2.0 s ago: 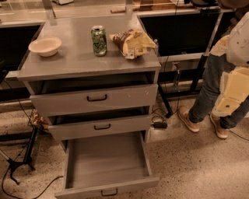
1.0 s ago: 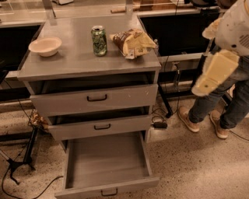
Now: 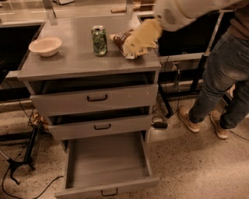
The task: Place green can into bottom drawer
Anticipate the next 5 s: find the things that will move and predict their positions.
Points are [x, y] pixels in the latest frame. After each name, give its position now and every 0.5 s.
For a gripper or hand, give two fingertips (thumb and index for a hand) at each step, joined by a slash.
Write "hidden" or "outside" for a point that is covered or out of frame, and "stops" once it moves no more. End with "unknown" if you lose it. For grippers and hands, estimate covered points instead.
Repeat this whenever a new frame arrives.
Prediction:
robot gripper: [126, 50]/[136, 24] [118, 49]/[128, 27] [109, 48]/[120, 29] [99, 47]/[111, 31] [88, 47]/[98, 32] [81, 50]/[94, 35] [78, 52]/[93, 36] [80, 50]/[93, 35] [88, 45]/[94, 36] [90, 42]/[95, 35] [94, 42]/[98, 34]
human hand on the right: outside outside outside outside outside outside outside [197, 0]/[193, 2] [191, 1]/[187, 5] [192, 1]/[189, 5] [193, 1]/[189, 5]

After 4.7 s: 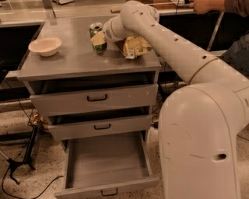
green can: [98, 38] [101, 38] [104, 37] [111, 55] [118, 82] [116, 114] [111, 134] [106, 143] [103, 143] [99, 145] [94, 152]
robot gripper: [91, 41]/[96, 34] [95, 42]/[99, 33] [99, 42]/[103, 33] [107, 62]/[110, 49] [116, 91]/[118, 76] [114, 122]/[116, 106] [109, 141]/[111, 127] [103, 150]/[106, 138] [100, 149]/[103, 138] [95, 151]/[98, 140] [90, 157]/[93, 148]
human hand on the right: [193, 1]/[189, 5] [193, 1]/[189, 5] [192, 1]/[188, 5] outside outside [179, 70]/[177, 75] [184, 84]/[184, 89] [184, 85]/[183, 91] [206, 56]/[204, 63] [233, 34]/[233, 40] [230, 16]/[226, 20]

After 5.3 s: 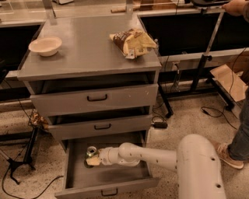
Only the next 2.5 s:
green can: [91, 157] [87, 157] [86, 156] stops
black rolling laptop stand: [202, 59] [202, 59] [203, 59] [203, 61] [204, 63] [205, 65]
robot gripper: [87, 161]/[89, 153] [83, 161]/[86, 153] [82, 160]/[85, 152] [82, 158]/[85, 151] stops
human hand on the right: [228, 4]/[222, 7] [214, 2]/[207, 6] [203, 2]/[195, 6] [206, 4]/[196, 7] [212, 8]/[202, 11] [216, 10]/[205, 13]

